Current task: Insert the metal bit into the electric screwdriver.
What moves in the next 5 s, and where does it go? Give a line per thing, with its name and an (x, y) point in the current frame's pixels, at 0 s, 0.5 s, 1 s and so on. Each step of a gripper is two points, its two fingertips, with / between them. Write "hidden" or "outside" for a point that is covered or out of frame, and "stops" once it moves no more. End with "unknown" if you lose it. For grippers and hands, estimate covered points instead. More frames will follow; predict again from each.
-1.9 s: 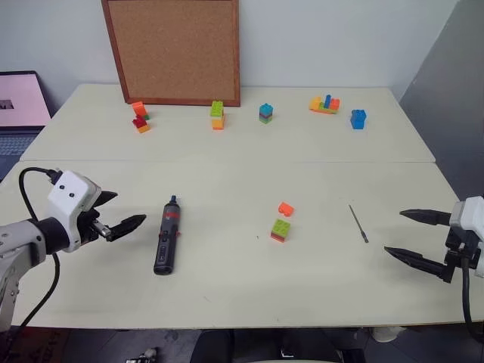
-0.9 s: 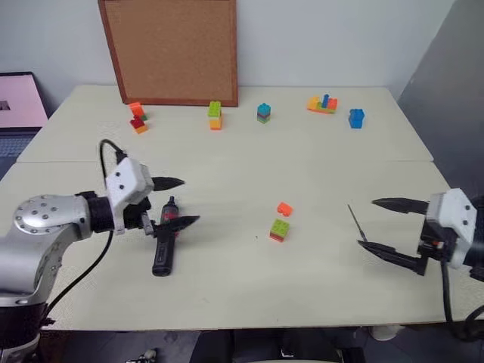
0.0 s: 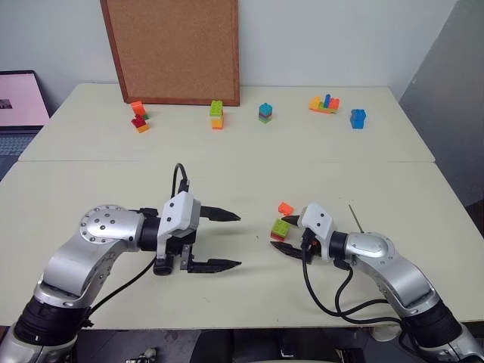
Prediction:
green and red block stack: (280, 230) (296, 215) (401, 193) (406, 200) (405, 199) (408, 202) (412, 204) (413, 204) (410, 203) stops
small orange block: (285, 209) (285, 209) (283, 208) (281, 209) (282, 208) (303, 207) (323, 206) (362, 218) (385, 223) (407, 228) hidden
left gripper: (241, 219)/(242, 263) (250, 222)/(250, 268) (279, 203)/(283, 247) (268, 203)/(271, 245) (230, 202)/(236, 240) (241, 204)/(246, 243) (251, 206)/(255, 246) (266, 203)/(271, 242) (261, 196)/(271, 230) (256, 190)/(271, 217) (202, 182)/(230, 194)
right gripper: (281, 219)/(270, 242) (299, 206)/(290, 219) (405, 188)/(394, 195) (397, 189)/(381, 199) (334, 183)/(314, 209) (335, 191)/(319, 210) (336, 199)/(325, 211) (363, 209)/(350, 220) (373, 199)/(353, 217) (383, 189)/(356, 215) (342, 179)/(324, 212)

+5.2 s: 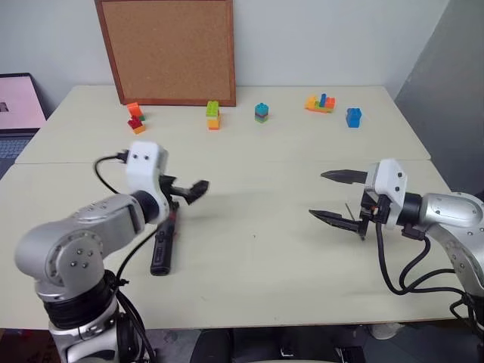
small orange block: hidden (416, 232) (416, 232) (418, 233) (426, 237) (422, 235) (418, 234) hidden hidden hidden hidden
black electric screwdriver: (165, 237) (167, 237) (168, 236) (174, 232) (202, 217) (237, 203) (265, 192) (263, 194) stops
left gripper: (175, 178)/(209, 183) (147, 200)/(176, 200) (160, 205)/(190, 205) (169, 207)/(190, 206) (200, 189)/(220, 190) (240, 173)/(257, 179) (270, 161)/(286, 172) (267, 165)/(282, 176) (264, 169)/(279, 180) stops
right gripper: (320, 175)/(308, 211) (303, 181)/(298, 219) (298, 185)/(296, 226) (298, 188)/(296, 229) (306, 187)/(303, 229) (318, 181)/(308, 221) (325, 176)/(312, 215) (354, 187)/(335, 219) (382, 198)/(358, 224) (369, 209)/(353, 224) (366, 216)/(355, 222)

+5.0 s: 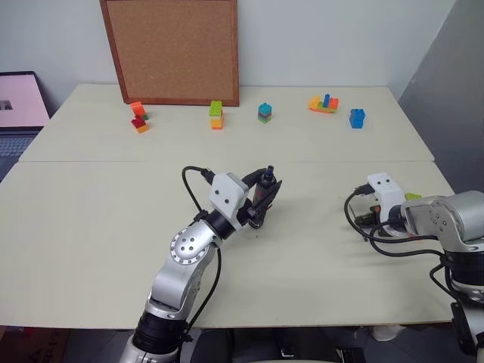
black electric screwdriver: (262, 197) (265, 195) (266, 168) (265, 182) (264, 183) (263, 185) stops
thin metal bit: (358, 224) (355, 216) (331, 136) (313, 94) (294, 102) (275, 113) (263, 120) (264, 122) (264, 125) (264, 127) (264, 129)
left gripper: (267, 169)/(282, 181) (271, 166)/(287, 178) (268, 138)/(285, 149) (268, 155)/(284, 167) (267, 156)/(283, 168) (266, 157)/(282, 169) (265, 157)/(280, 169) (263, 157)/(279, 168) stops
right gripper: (366, 216)/(355, 222) (358, 212)/(352, 214) (334, 136)/(328, 139) (314, 94)/(309, 97) (295, 101)/(290, 104) (277, 112)/(271, 116) (265, 119)/(259, 123) (265, 121)/(260, 124) (265, 123)/(260, 126) (265, 124)/(260, 128) (265, 127)/(260, 131)

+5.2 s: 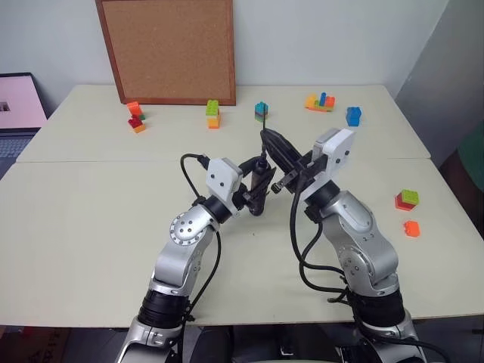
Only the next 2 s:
small orange block: (411, 228) (411, 228) hidden hidden (420, 234)
black electric screwdriver: (259, 185) (259, 185) (258, 186) (256, 181) (244, 182)
thin metal bit: (264, 130) (266, 131) (269, 133) (274, 129) (301, 195)
left gripper: (261, 157)/(277, 167) (260, 158)/(276, 169) (261, 158)/(276, 169) (261, 154)/(276, 166) (257, 177)/(255, 194)
right gripper: (265, 129)/(260, 132) (267, 138)/(262, 141) (269, 141)/(264, 145) (334, 116)/(306, 129) (351, 161)/(334, 199)

